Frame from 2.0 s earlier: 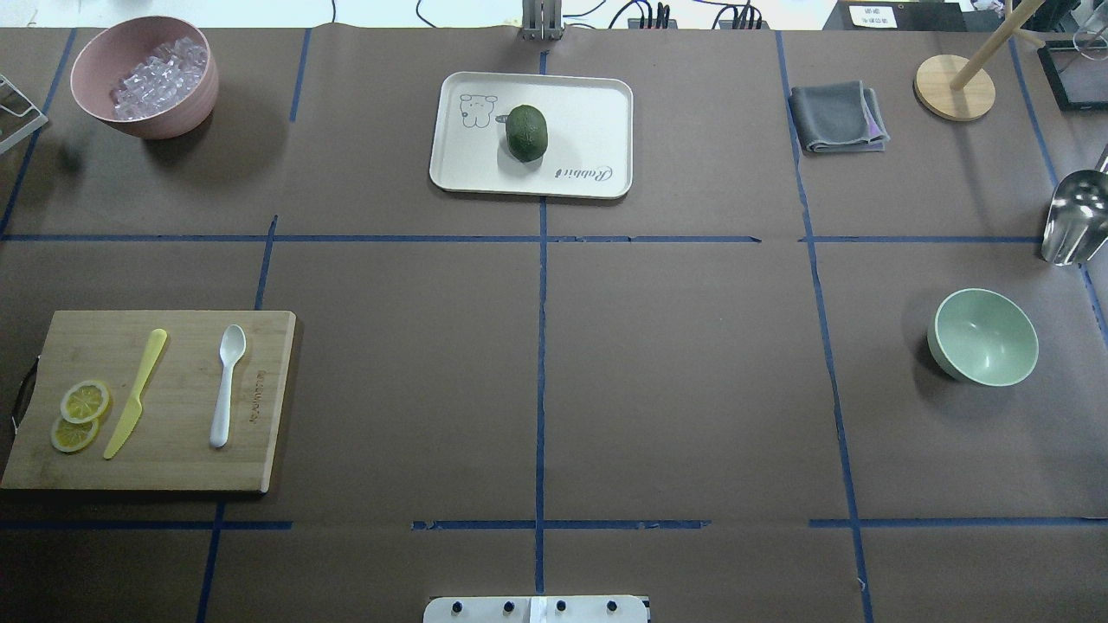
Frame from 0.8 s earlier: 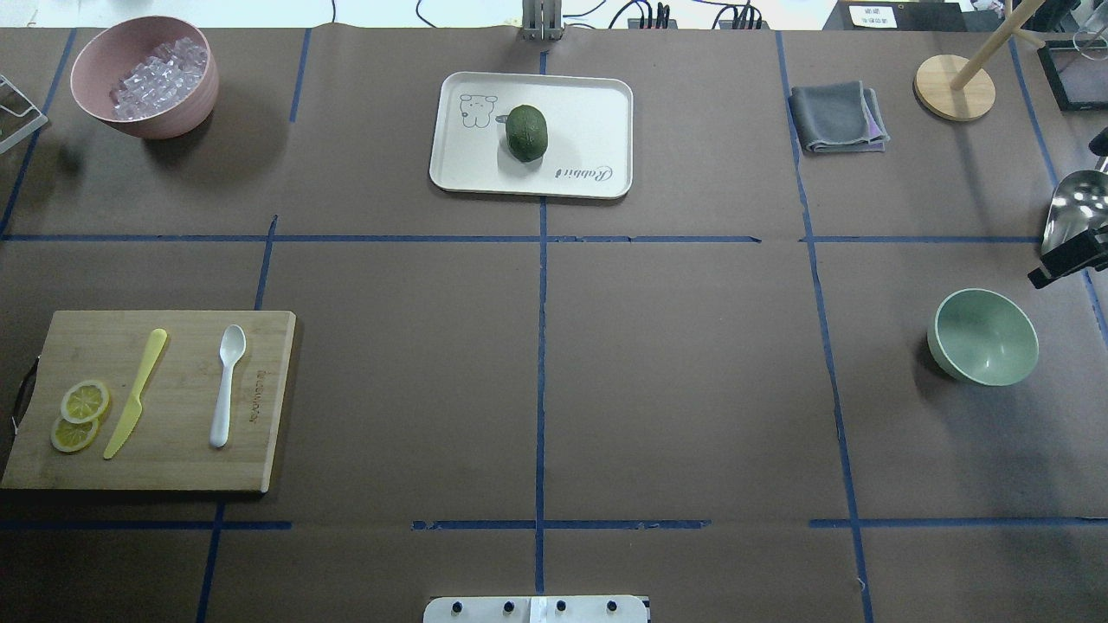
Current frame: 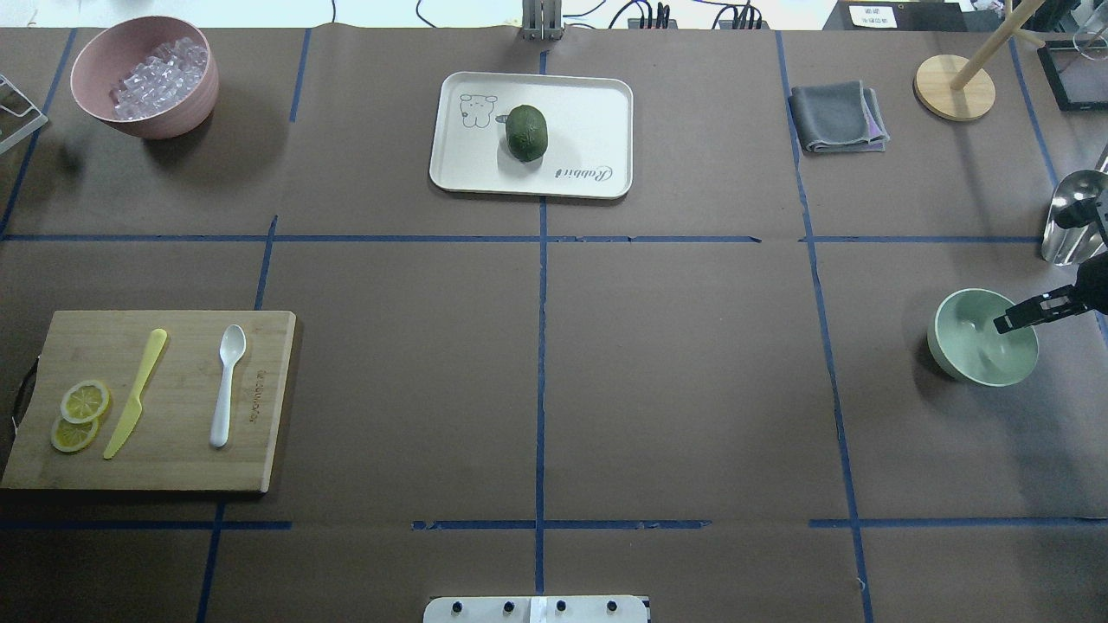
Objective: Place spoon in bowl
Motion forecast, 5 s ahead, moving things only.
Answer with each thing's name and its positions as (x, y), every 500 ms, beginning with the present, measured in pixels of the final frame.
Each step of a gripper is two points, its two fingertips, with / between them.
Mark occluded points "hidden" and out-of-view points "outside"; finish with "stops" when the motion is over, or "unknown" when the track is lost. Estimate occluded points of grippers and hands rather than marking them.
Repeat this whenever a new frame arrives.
green bowl: (983, 337) (972, 329) (941, 307) (780, 293) (619, 279) (526, 304) (517, 315) stops
robot's right gripper: (994, 325)/(1037, 314) (1006, 321)/(1009, 321) (975, 302)/(978, 302) (823, 261)/(826, 261) (665, 281)/(668, 282) (572, 318)/(575, 319) (561, 328)/(566, 329) (555, 311)/(588, 321) (612, 228)/(680, 244) (828, 176)/(898, 170) (1068, 210)/outside

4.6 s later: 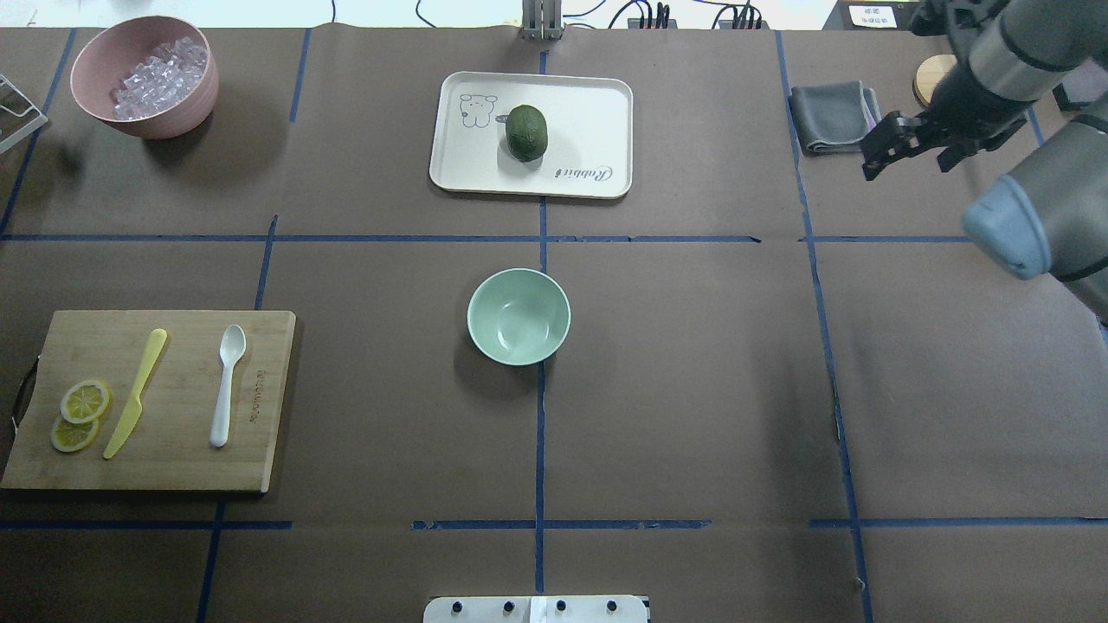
white spoon: (227, 381) (227, 381) (227, 381) (227, 381) (227, 381) (227, 381) (227, 381) (228, 381) (257, 369) (295, 352) (333, 336)
robot's left gripper: outside outside outside (17, 253)/(87, 256) (144, 339)/(214, 340) (176, 380)/(245, 382) (185, 394)/(250, 396) (215, 395)/(251, 396) (227, 394)/(241, 394) (236, 386)/(249, 386) (323, 351)/(336, 353)
robot's right gripper: (874, 176)/(943, 168) outside outside outside stops

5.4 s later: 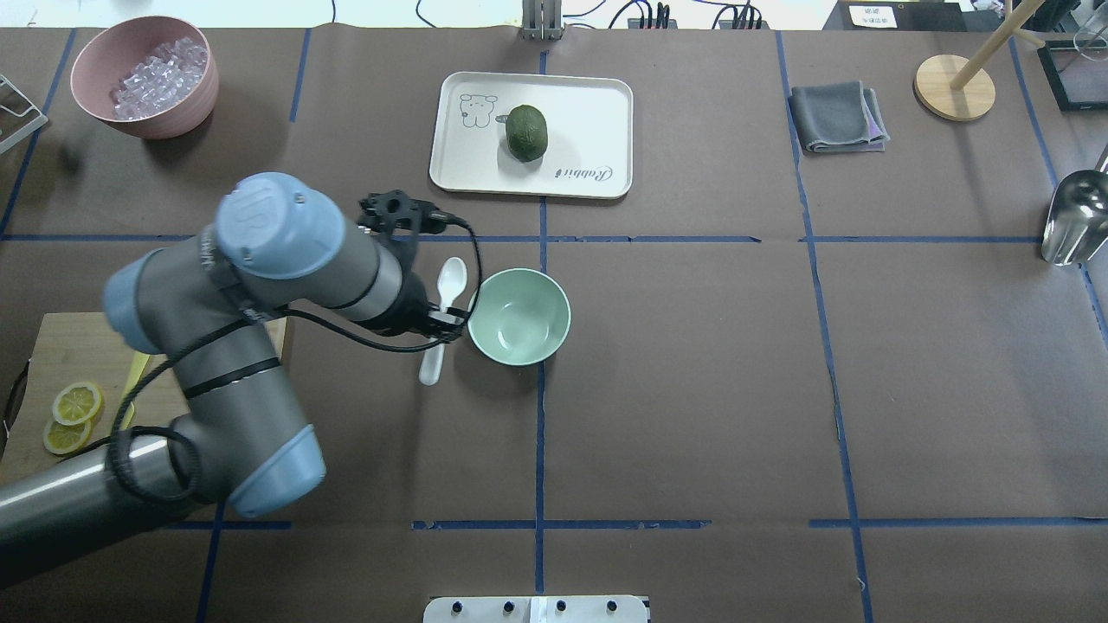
white spoon: (441, 317) (491, 329) (514, 342) stops
robot's left gripper: (435, 330)/(447, 333) (488, 341)/(500, 344) (503, 343)/(522, 348) (486, 331)/(537, 342) (391, 288)/(454, 309) (204, 216)/(265, 240) outside/(1, 171) outside outside outside outside

